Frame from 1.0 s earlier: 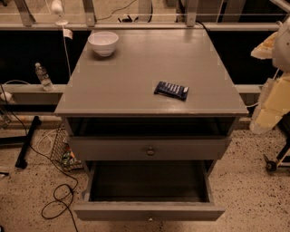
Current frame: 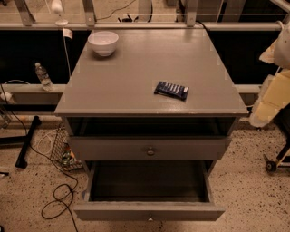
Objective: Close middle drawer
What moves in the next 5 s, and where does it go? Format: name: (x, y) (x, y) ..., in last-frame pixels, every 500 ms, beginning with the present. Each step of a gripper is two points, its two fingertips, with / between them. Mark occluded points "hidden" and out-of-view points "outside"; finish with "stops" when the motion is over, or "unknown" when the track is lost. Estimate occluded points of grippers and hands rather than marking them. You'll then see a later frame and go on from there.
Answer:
robot gripper with yellow fingers: (257, 125)/(251, 121) outside outside outside (266, 131)/(263, 128) (234, 119)/(232, 116) (235, 118)/(233, 116) (241, 115)/(239, 112) (243, 113)/(241, 111) (254, 106)/(252, 103) (264, 99)/(262, 96)

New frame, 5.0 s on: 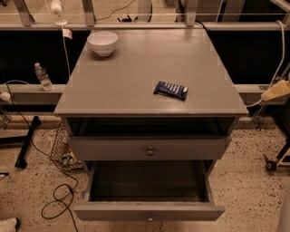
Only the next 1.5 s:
robot gripper with yellow fingers: (264, 99)/(262, 96) (276, 100)/(274, 96) outside outside

